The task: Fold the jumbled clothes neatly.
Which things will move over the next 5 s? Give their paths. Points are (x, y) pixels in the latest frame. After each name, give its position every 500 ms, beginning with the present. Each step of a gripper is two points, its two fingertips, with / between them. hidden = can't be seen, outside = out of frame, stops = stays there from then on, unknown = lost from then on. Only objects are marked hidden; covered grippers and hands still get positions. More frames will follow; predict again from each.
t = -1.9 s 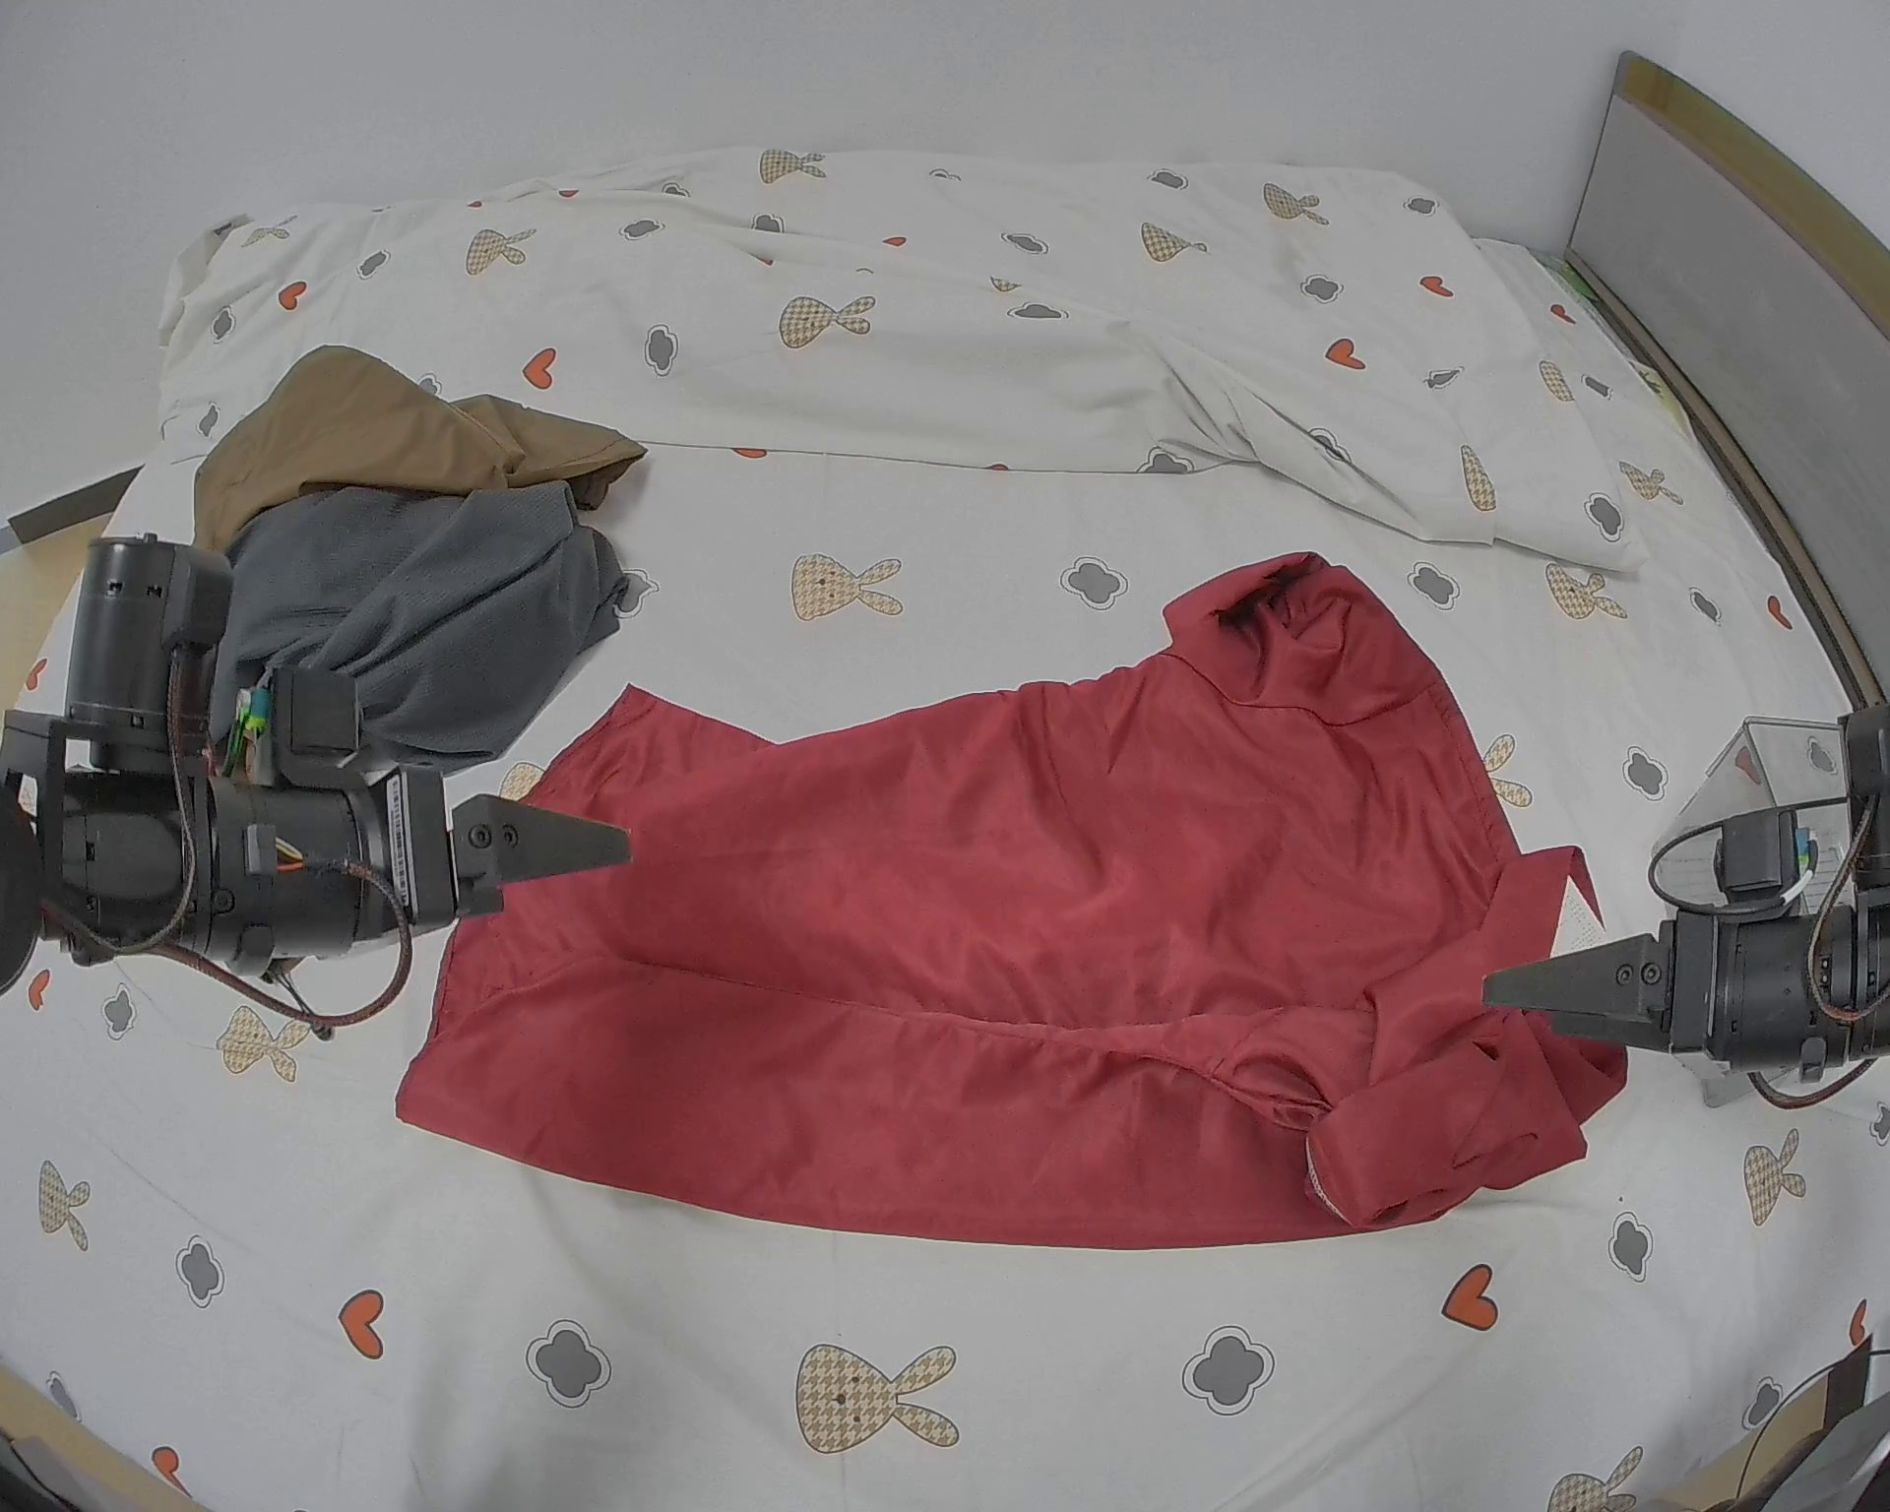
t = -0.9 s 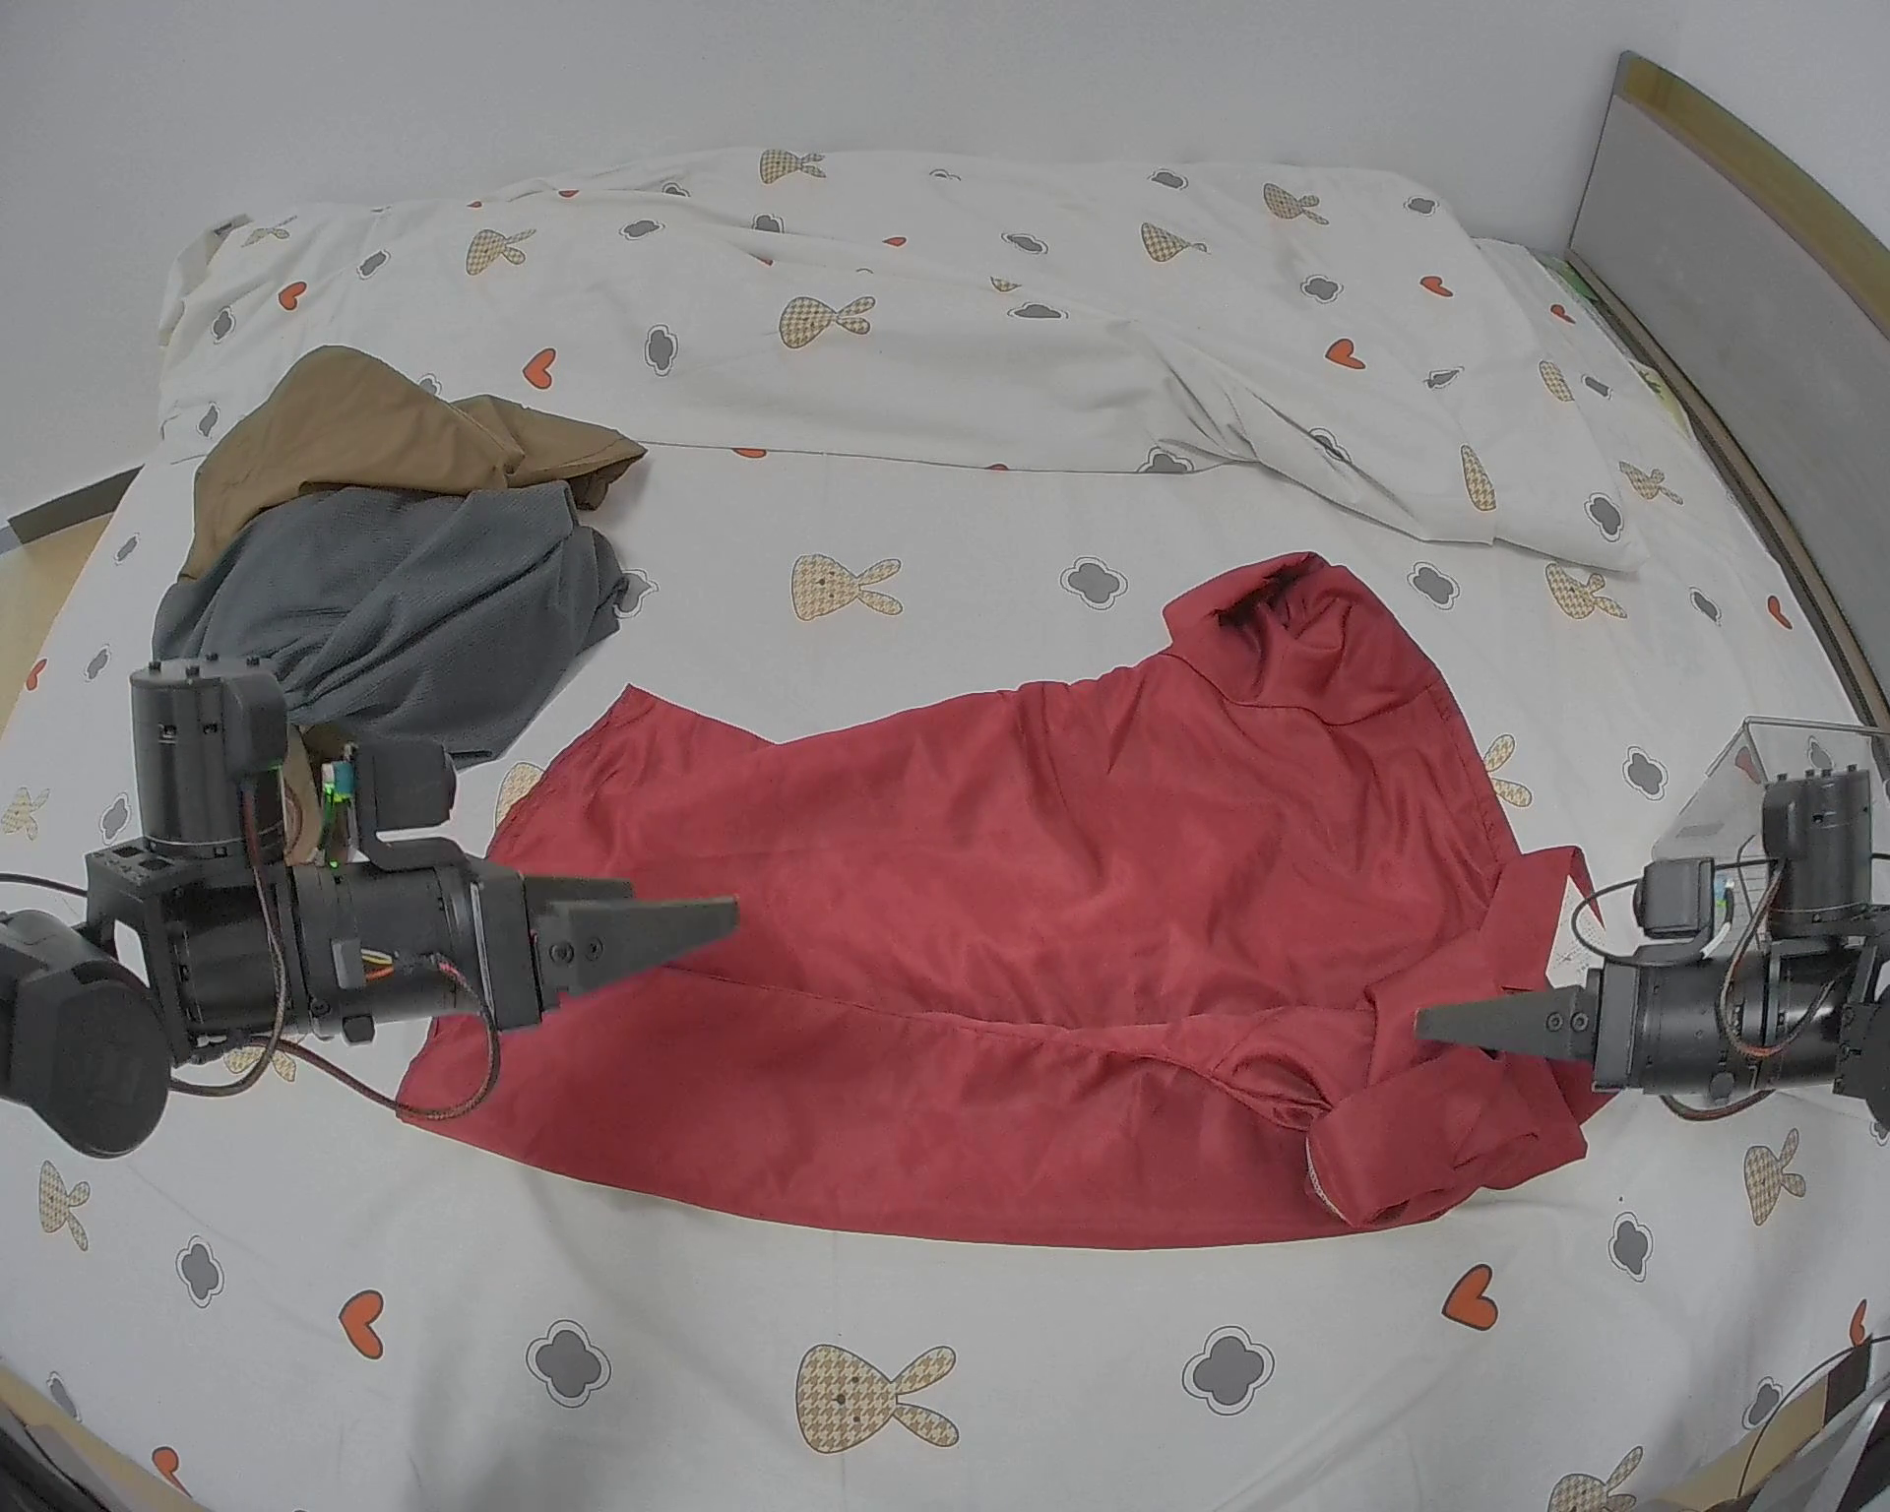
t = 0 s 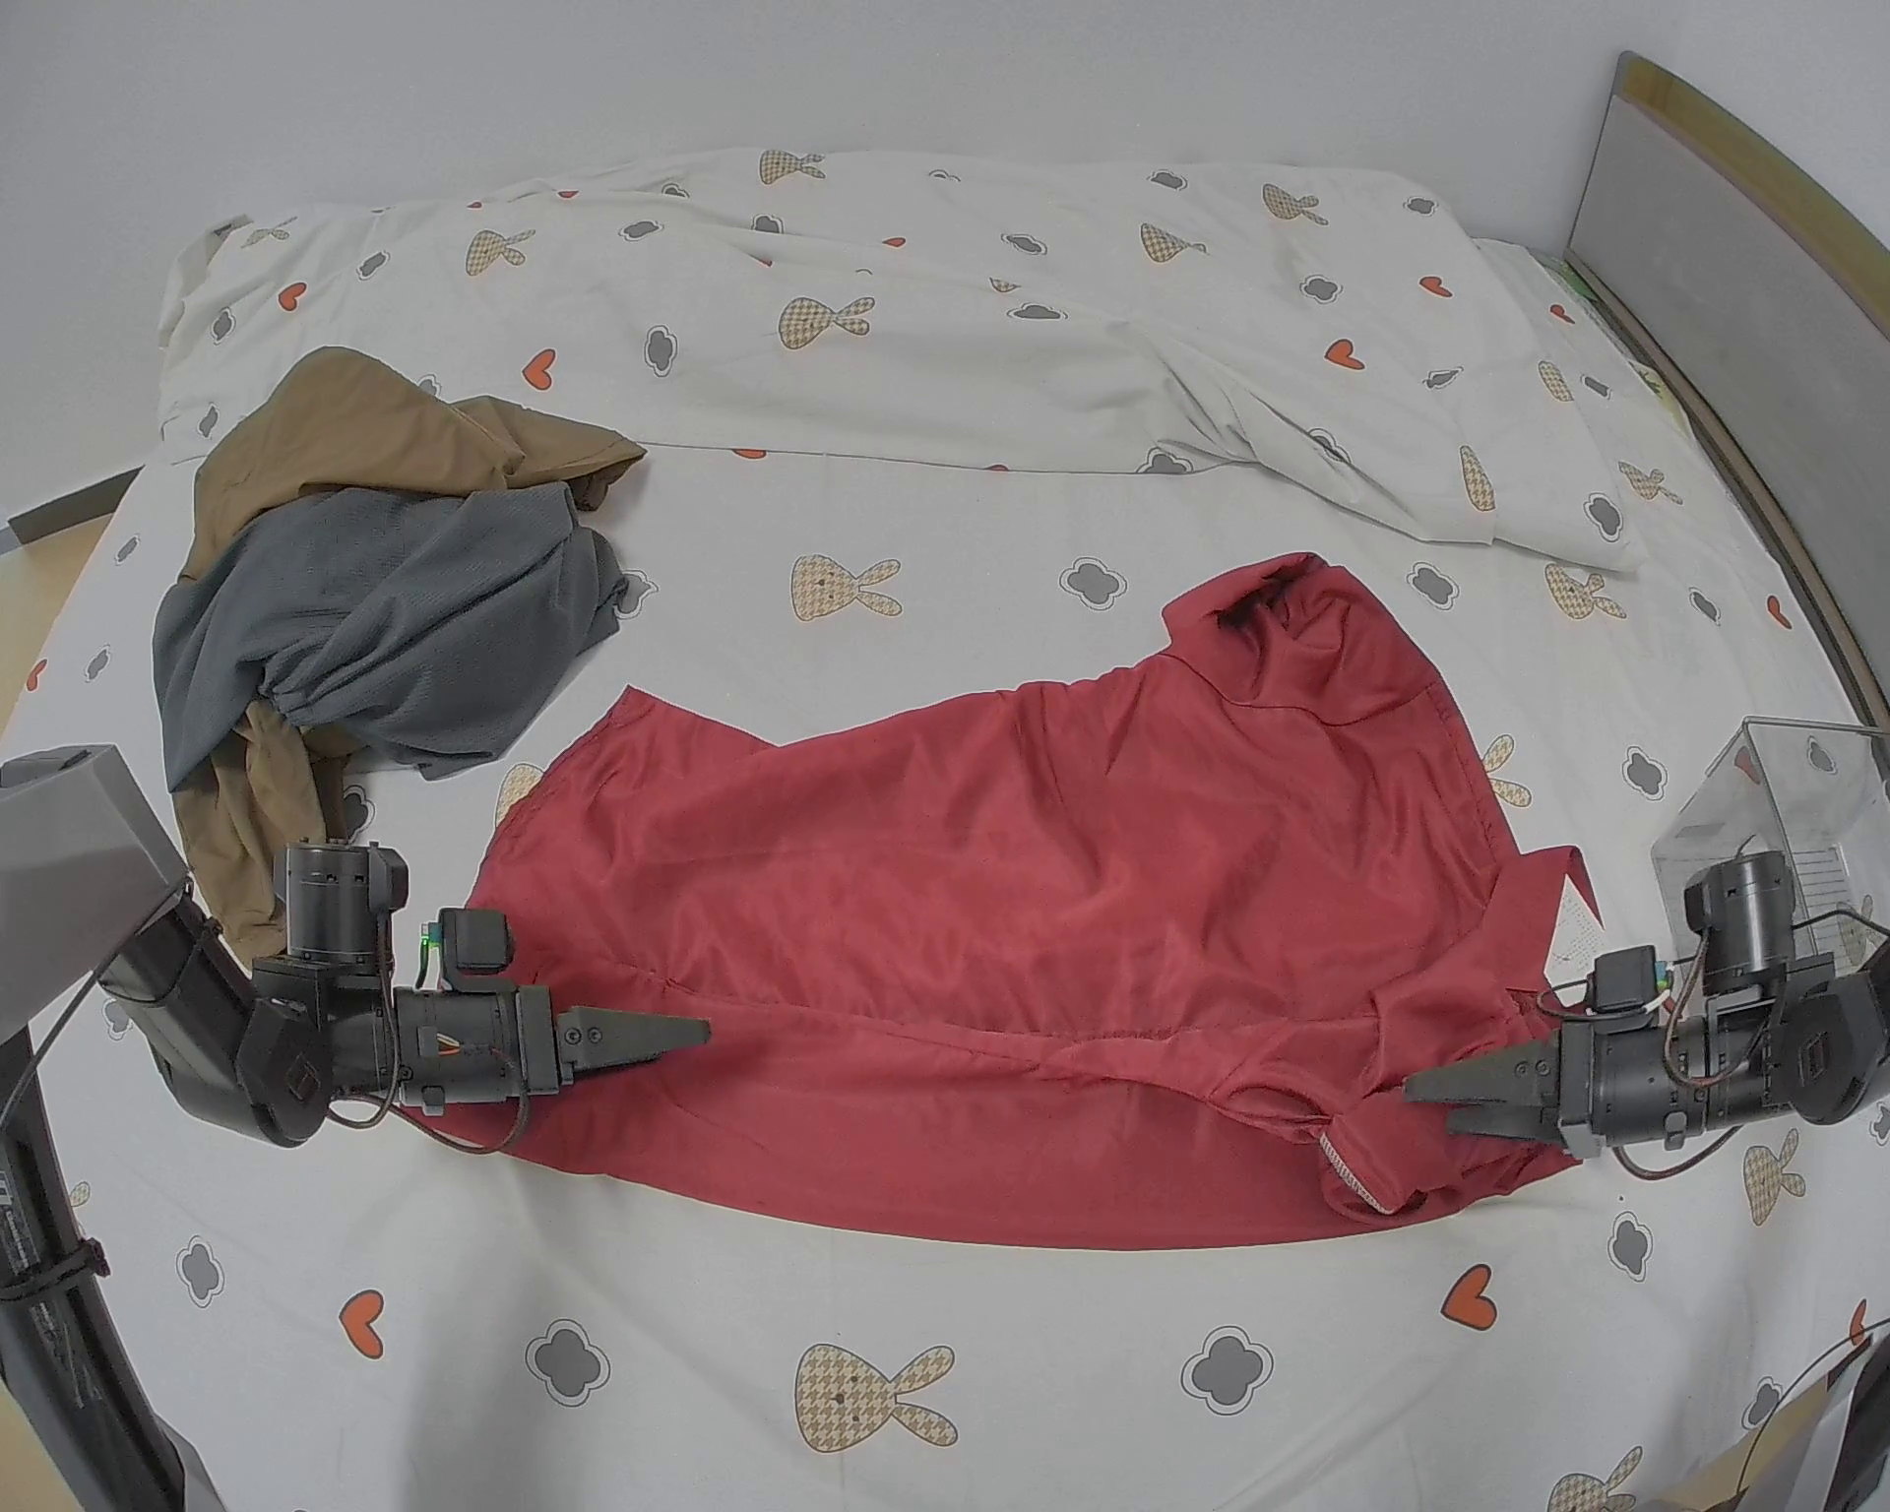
robot's left gripper: (643, 1037)/(694, 1025) (656, 1019)/(711, 1015) (830, 1076)/(891, 1108) (949, 1093)/(1018, 1123) (1073, 1133)/(1150, 1170) (1157, 1137)/(1240, 1161) (1130, 1098)/(1207, 1112) (1138, 1073)/(1172, 1078) (1111, 1036)/(1114, 1036) (1133, 1070)/(1148, 1071) (1121, 1049)/(1197, 1052)
robot's right gripper: (1412, 1086)/(1455, 1121) (1498, 985)/(1534, 1035) (1464, 982)/(1503, 1033) (1394, 986)/(1436, 1039) (1447, 1002)/(1450, 1005) (1470, 989)/(1472, 993) (1465, 1014)/(1467, 1017) (1457, 1031)/(1459, 1034) stops

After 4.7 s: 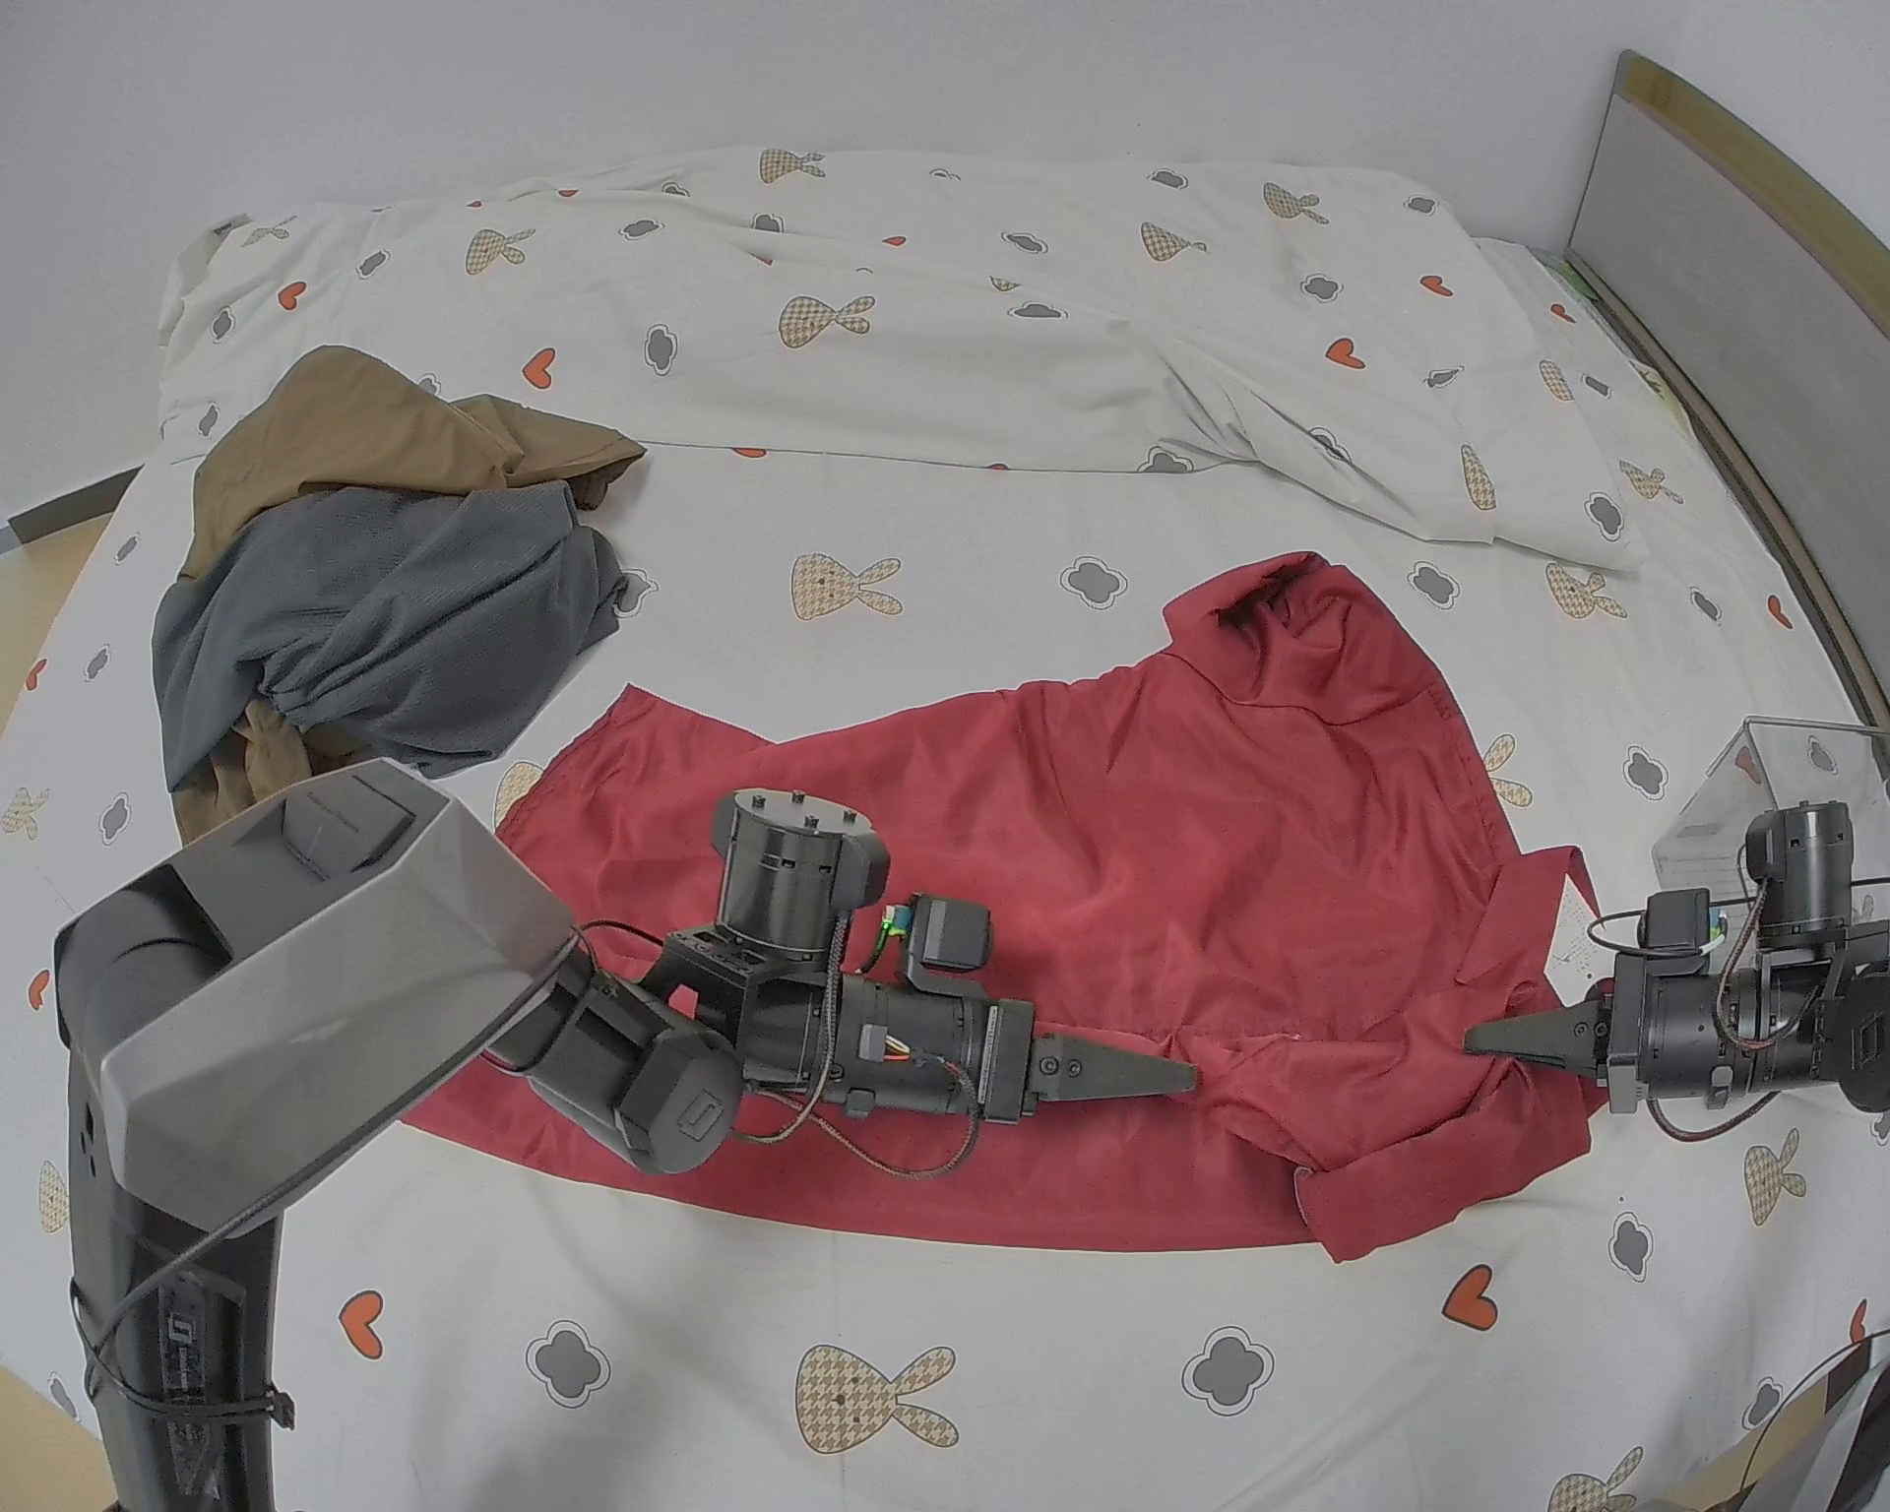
robot's left gripper: (1114, 1063)/(1183, 1069) (1112, 1038)/(1186, 1038) (1126, 1028)/(1129, 1028) (1107, 1015)/(1110, 1015) (1078, 991)/(1081, 990) (935, 903)/(938, 902) (762, 996)/(765, 995) (766, 1031)/(768, 1030) (755, 1040)/(757, 1039) stops
robot's right gripper: (1471, 1037)/(1473, 1040) (1471, 1036)/(1473, 1038) (1478, 1045)/(1480, 1048) (1522, 1038)/(1523, 1041) (1516, 1001)/(1546, 1049) (1567, 983)/(1601, 1025) (1511, 1033)/(1550, 1052) (1500, 1022)/(1521, 1054) (1517, 996)/(1536, 1028) (1575, 978)/(1592, 1014) (1520, 1032)/(1540, 1067)

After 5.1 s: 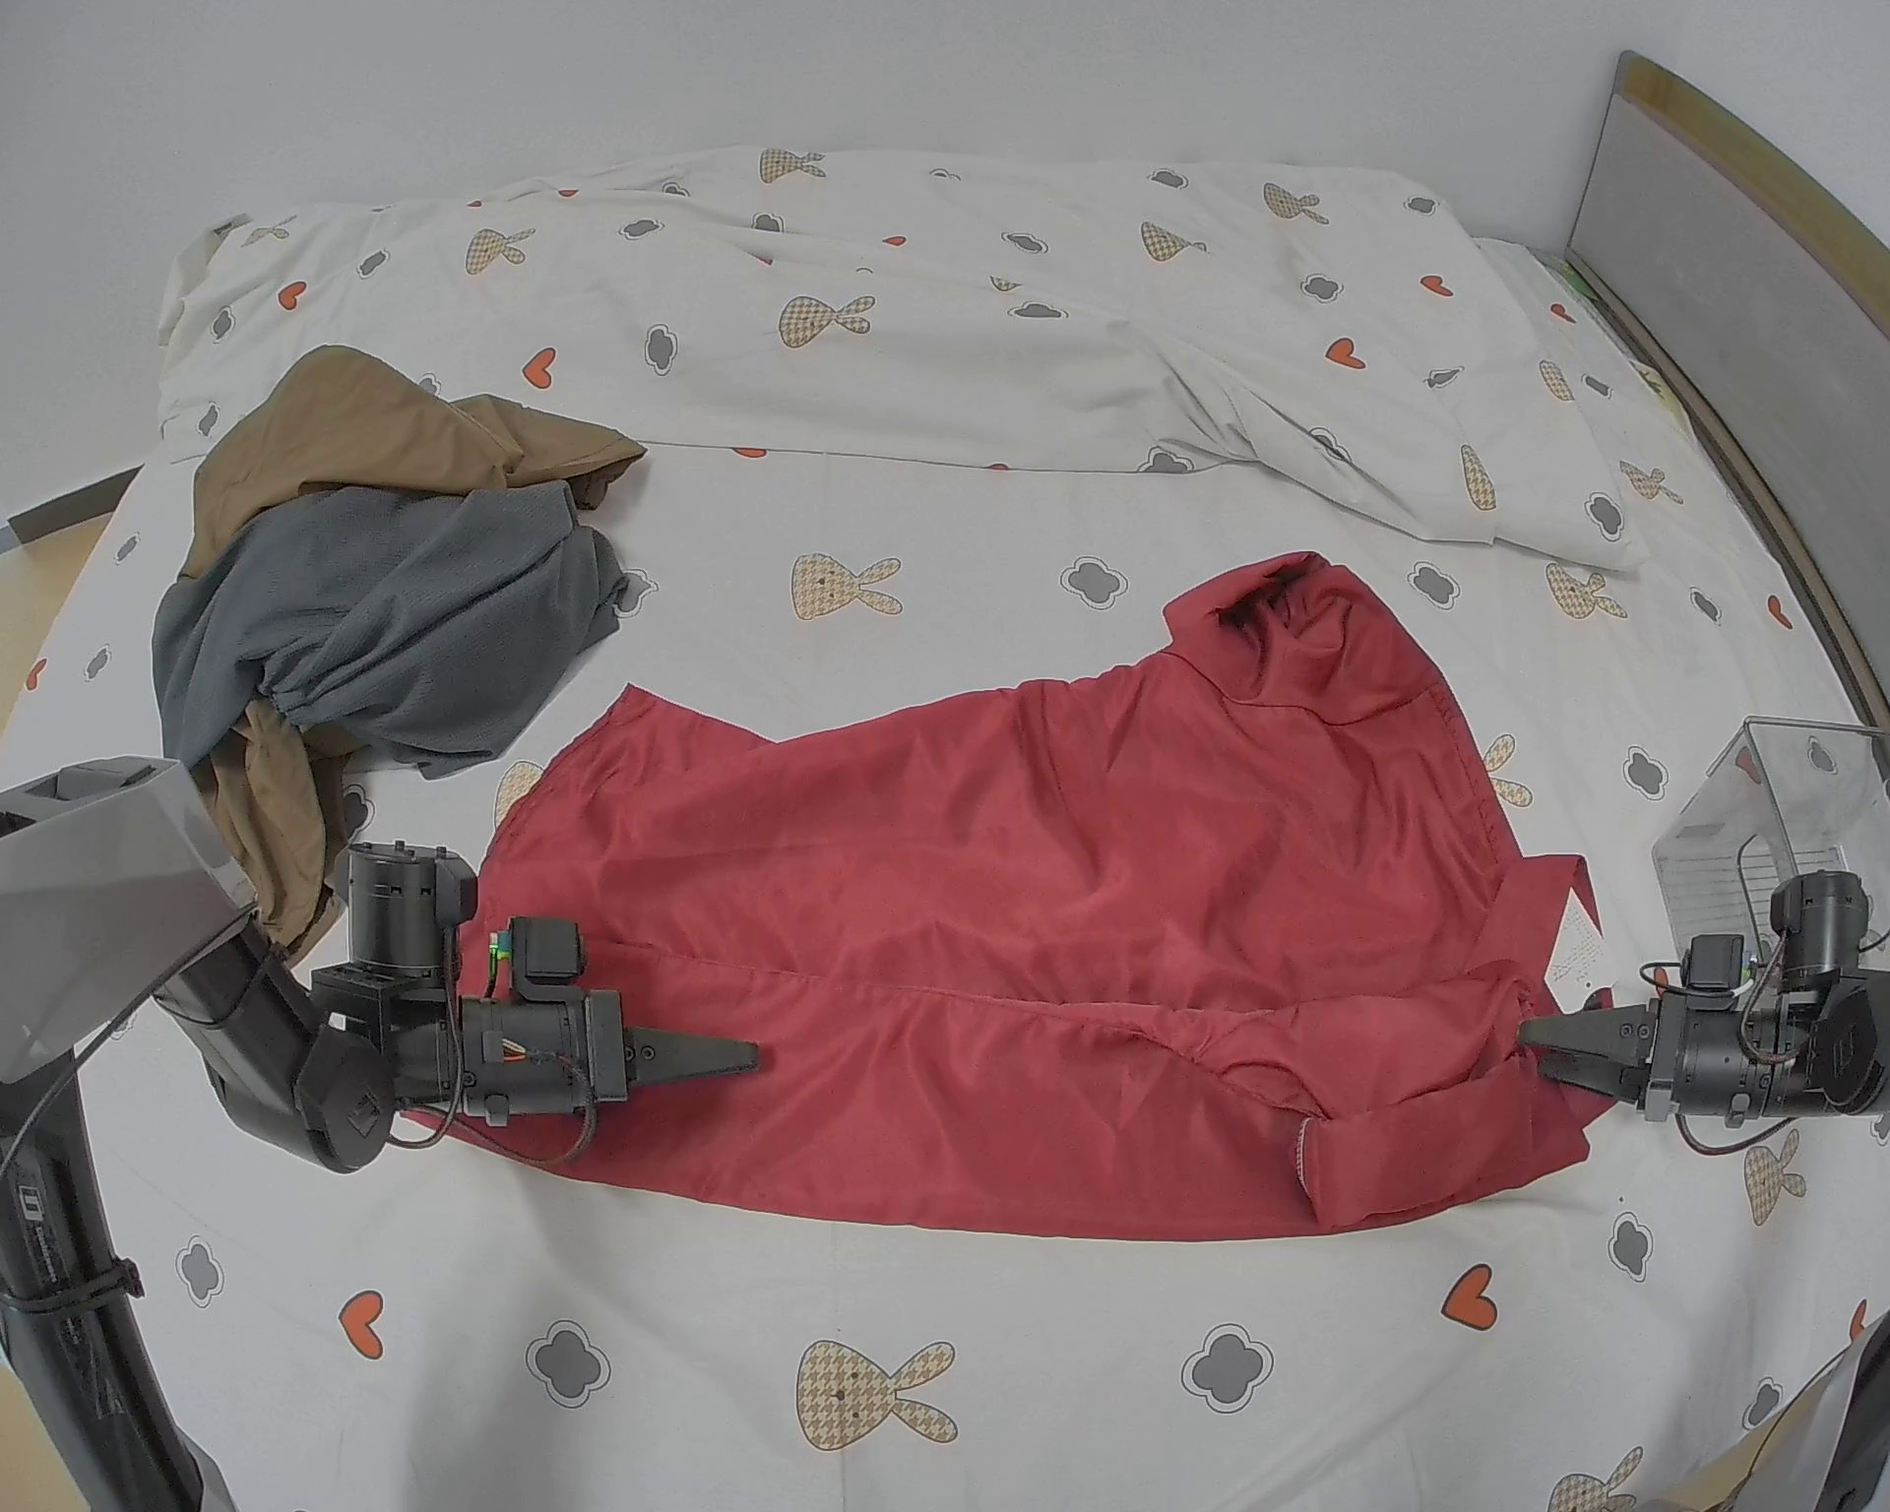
robot's left gripper: (756, 1047)/(758, 1046) (755, 1048)/(756, 1047) (754, 1049)/(756, 1049) (737, 1036)/(740, 1034) (704, 1017)/(706, 1015) (689, 1012)/(691, 1010) (672, 967)/(674, 966) (519, 752)/(521, 751) (411, 700)/(416, 700) (575, 766)/(578, 765) (624, 801)/(626, 800)
robot's right gripper: (1526, 1030)/(1546, 1067) (1544, 1029)/(1565, 1064) (1484, 1048)/(1504, 1073) (1477, 1064)/(1489, 1078) (1513, 1062)/(1515, 1065) (1527, 1059)/(1529, 1061) (1560, 998)/(1580, 1012) (1677, 847)/(1690, 862) (1591, 703)/(1678, 735) (1521, 785)/(1621, 799) (1529, 864)/(1621, 861)

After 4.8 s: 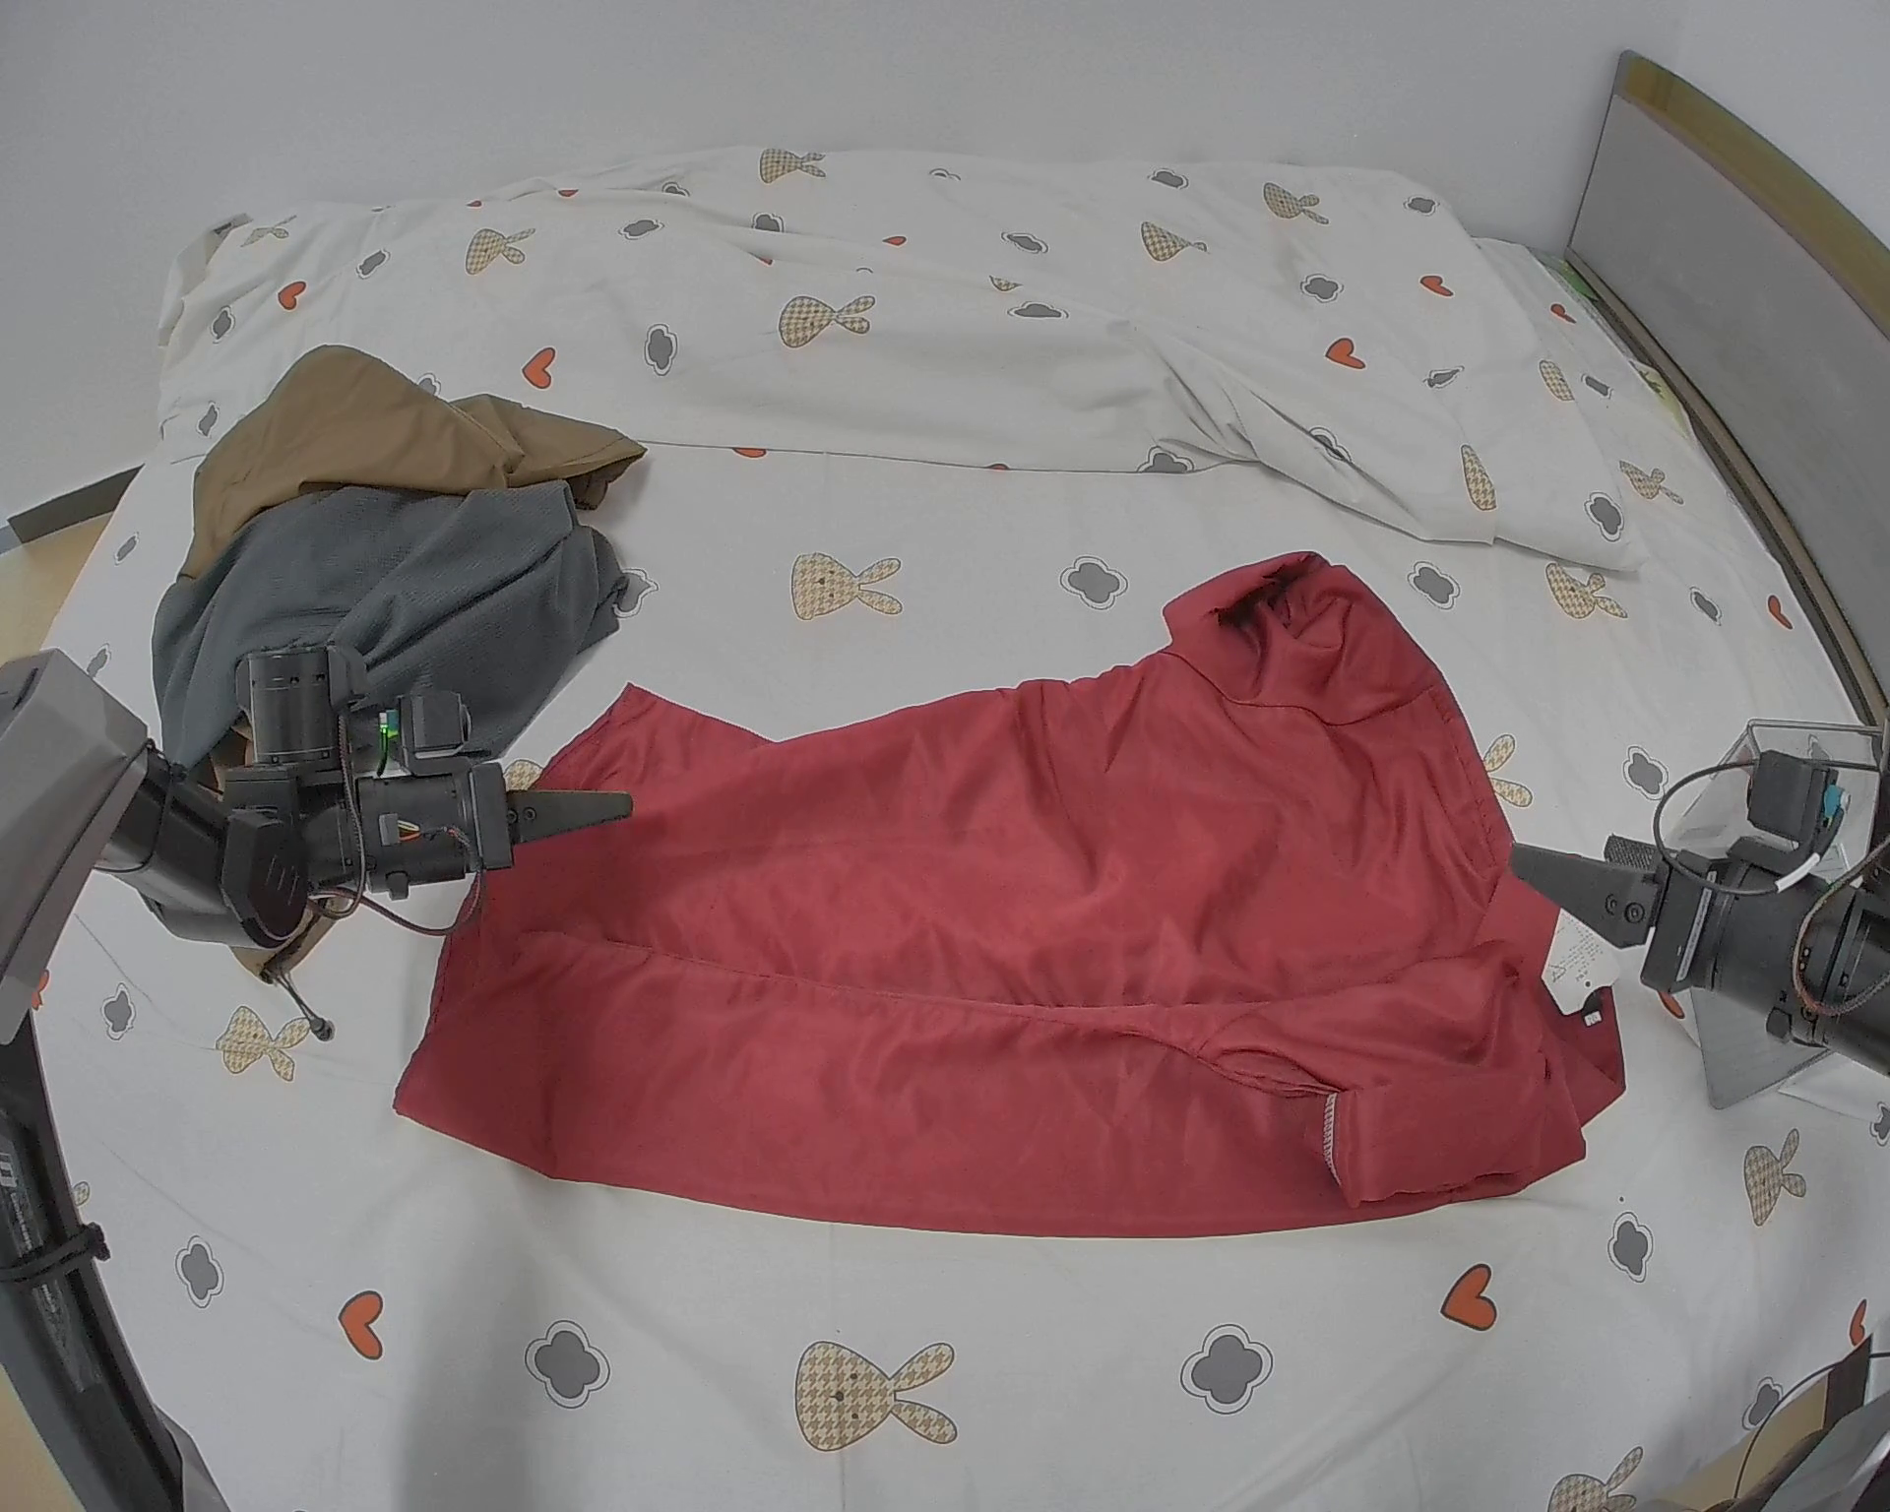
robot's left gripper: (625, 799)/(627, 798) (637, 805)/(639, 804) (577, 800)/(615, 777) (620, 790)/(663, 777) (639, 797)/(681, 779) (607, 730)/(645, 725) (574, 736)/(615, 742) (558, 736)/(599, 744) (593, 757)/(635, 767) (645, 786)/(659, 790) (586, 748)/(588, 749)
robot's right gripper: (1522, 848)/(1615, 848) (1540, 877)/(1631, 872) (1538, 900)/(1628, 892) (1532, 913)/(1623, 903) (1528, 923)/(1618, 912) (1529, 925)/(1619, 914) (1529, 926)/(1618, 914) (1529, 933)/(1619, 921) (1529, 939)/(1619, 926) stops

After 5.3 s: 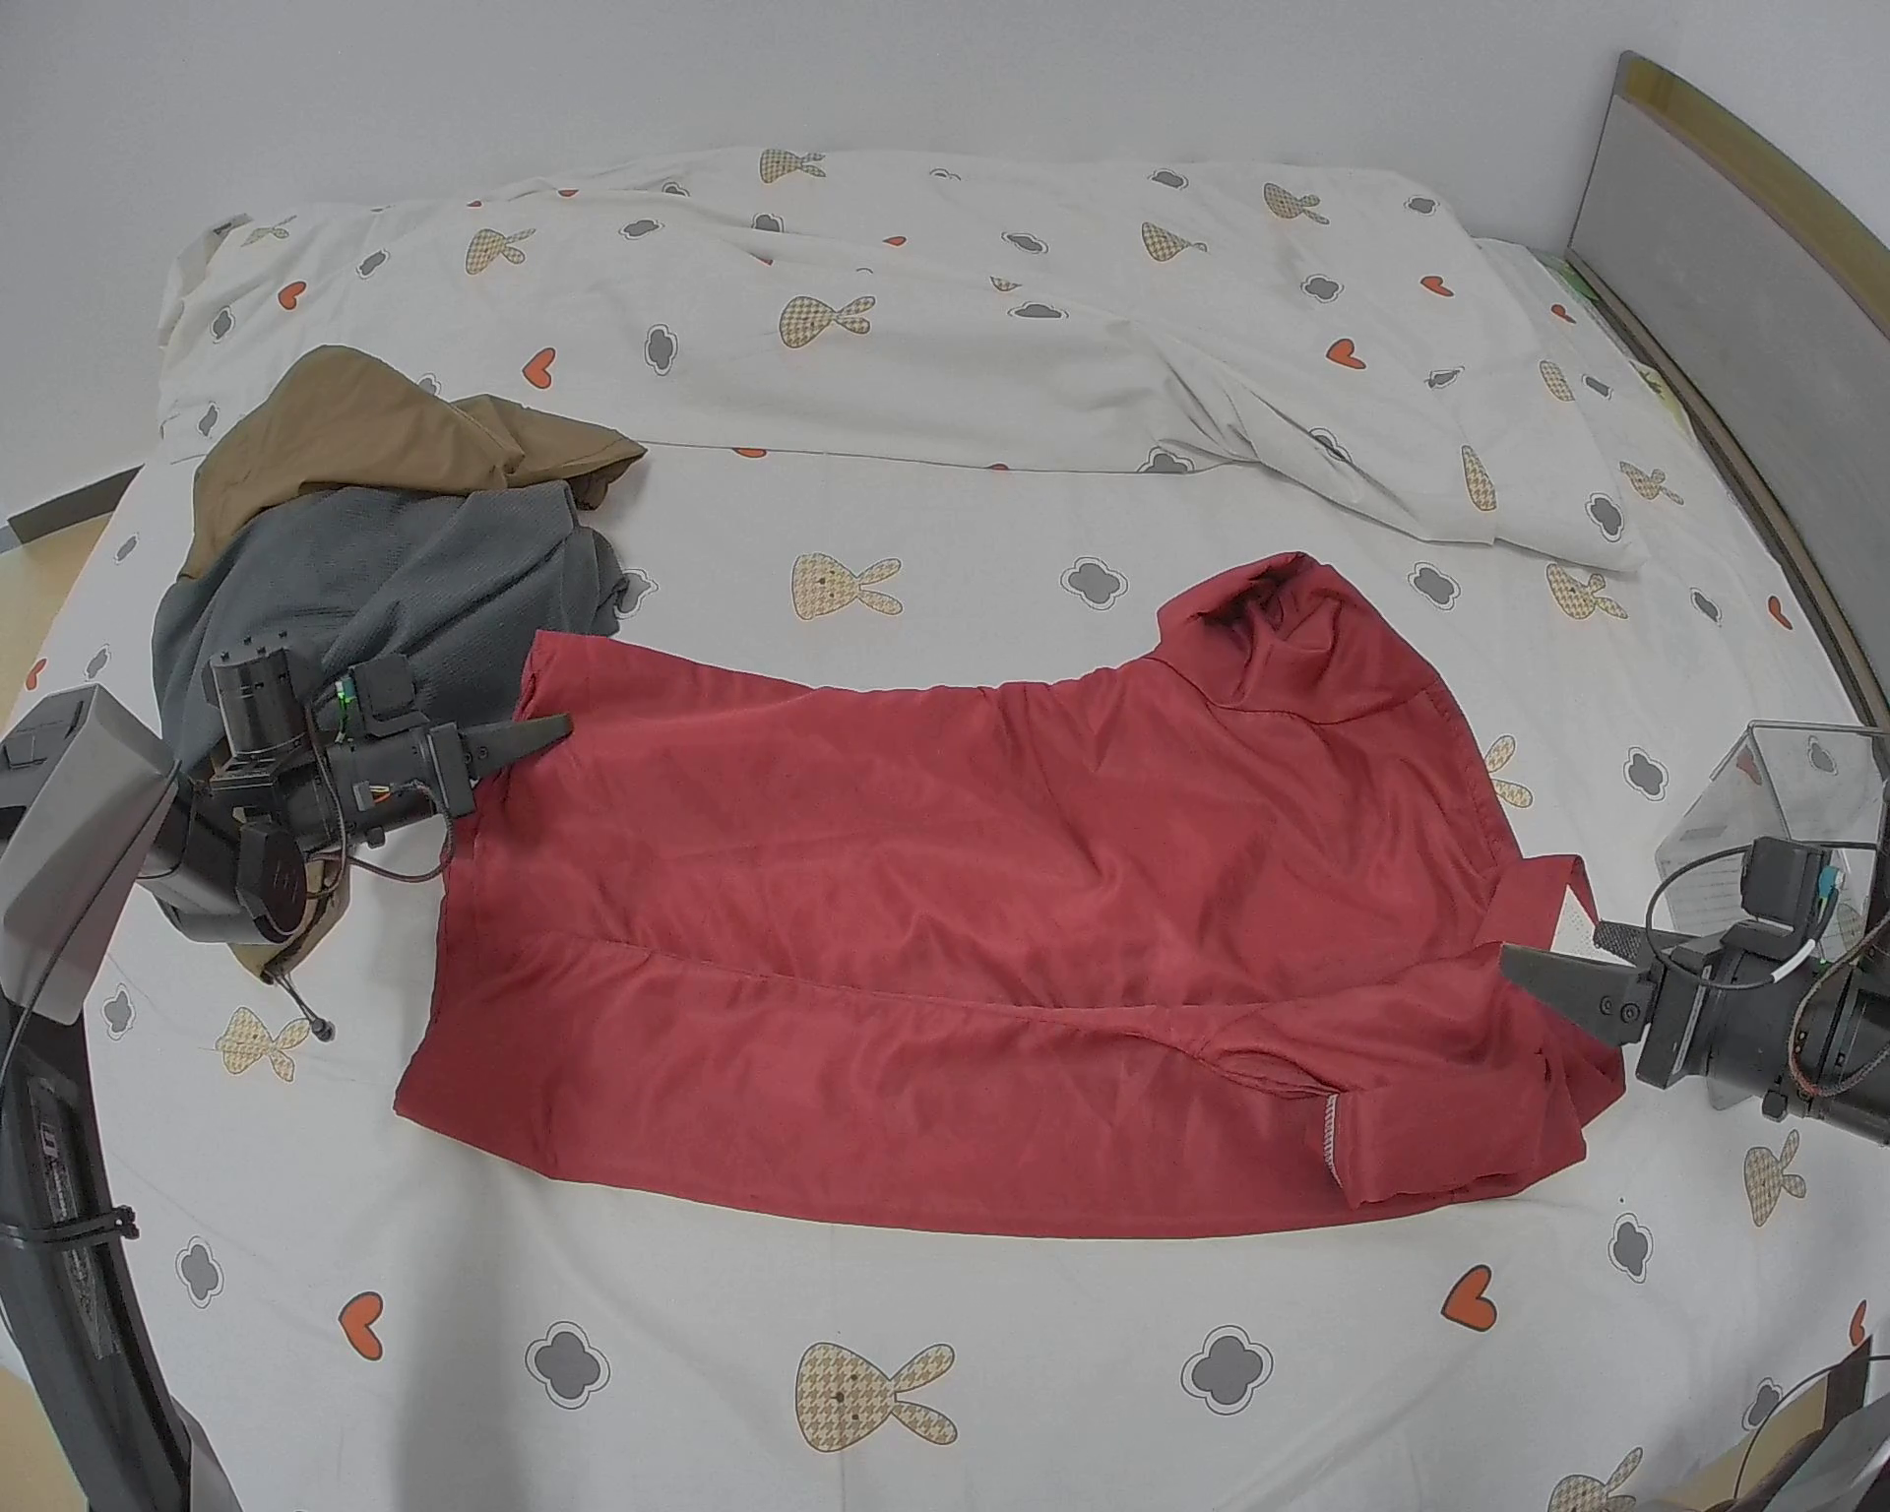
robot's left gripper: (564, 721)/(566, 722) (569, 721)/(571, 721) (580, 732)/(582, 733) (581, 733)/(583, 734) (582, 737)/(584, 738) (578, 736)/(580, 737) (520, 710)/(522, 710) (531, 705)/(533, 705) (533, 706)/(535, 706) (535, 713)/(537, 713) (534, 714)/(552, 711)
robot's right gripper: (1511, 950)/(1603, 933) (1425, 758)/(1529, 769) (1347, 654)/(1476, 645) (1303, 616)/(1435, 611) (1321, 604)/(1378, 612) (1369, 579)/(1377, 581) (1404, 607)/(1412, 609) (1344, 595)/(1459, 616) (1305, 621)/(1438, 602) (1304, 616)/(1436, 599) (1323, 617)/(1459, 605)

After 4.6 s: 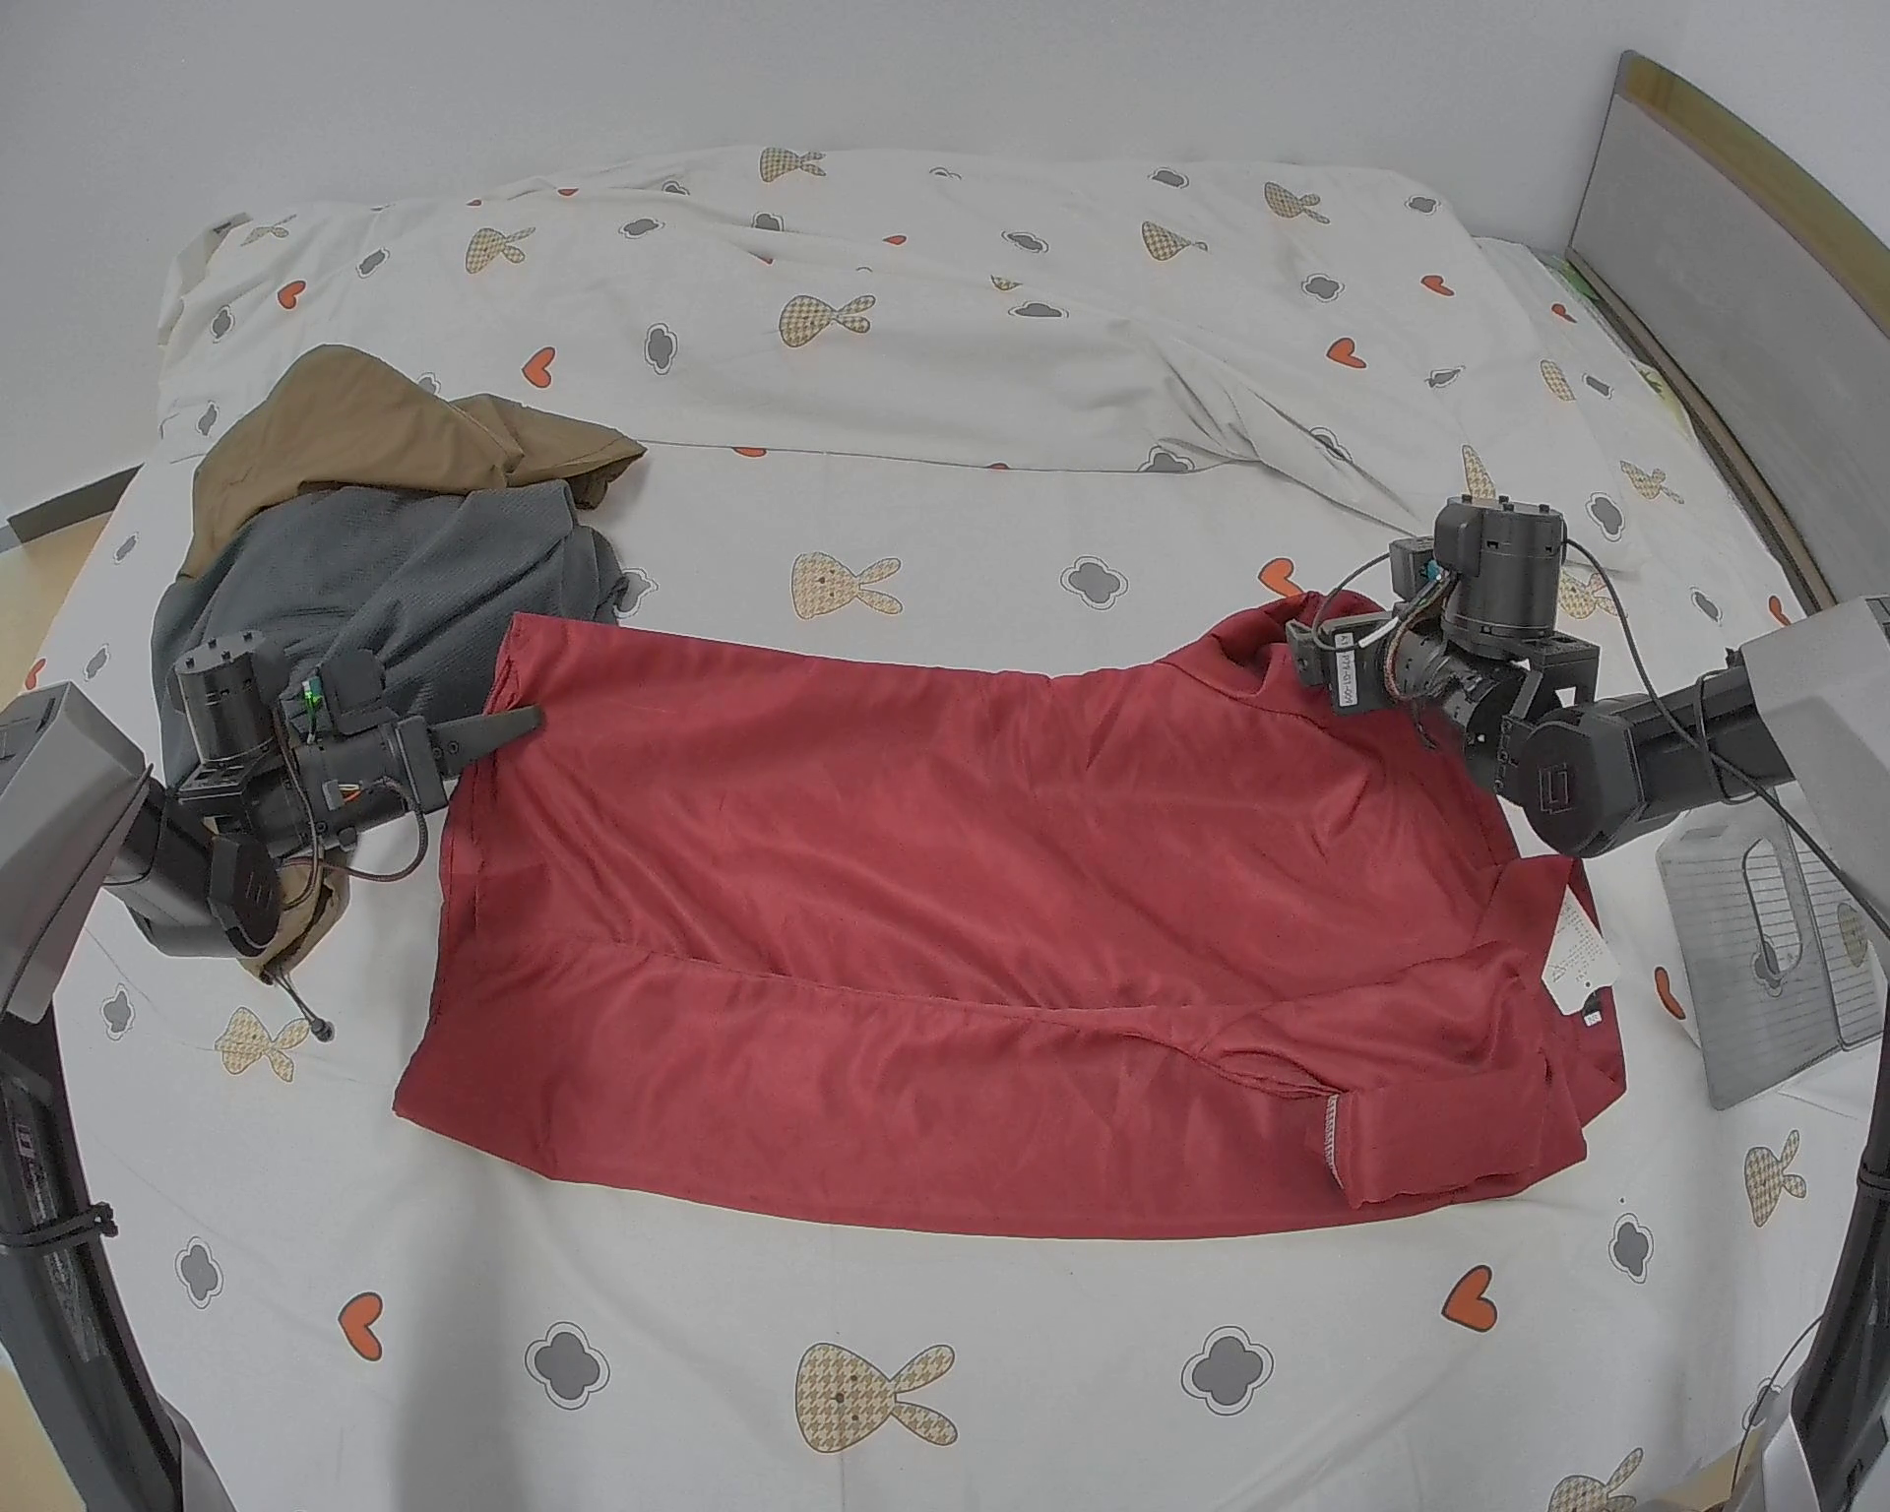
robot's left gripper: (537, 714)/(539, 714) (523, 711)/(554, 705) (404, 680)/(452, 693) (492, 839)/(623, 910) (495, 1026)/(629, 1141) (493, 1041)/(629, 1155) (499, 1042)/(637, 1152) (498, 1063)/(634, 1175) (500, 1063)/(635, 1175) (500, 1067)/(634, 1179) (530, 1082)/(658, 1211)
robot's right gripper: (1301, 619)/(1434, 601) (1332, 592)/(1470, 586) (1343, 790)/(1495, 730) (1369, 1208)/(1509, 1059) (1363, 1361)/(1470, 1202) (1363, 1280)/(1488, 1144) (1351, 1272)/(1474, 1144) (1364, 1225)/(1489, 1108) (1353, 1151)/(1484, 1043) (1413, 1173)/(1423, 1164) (1417, 1158)/(1427, 1149)

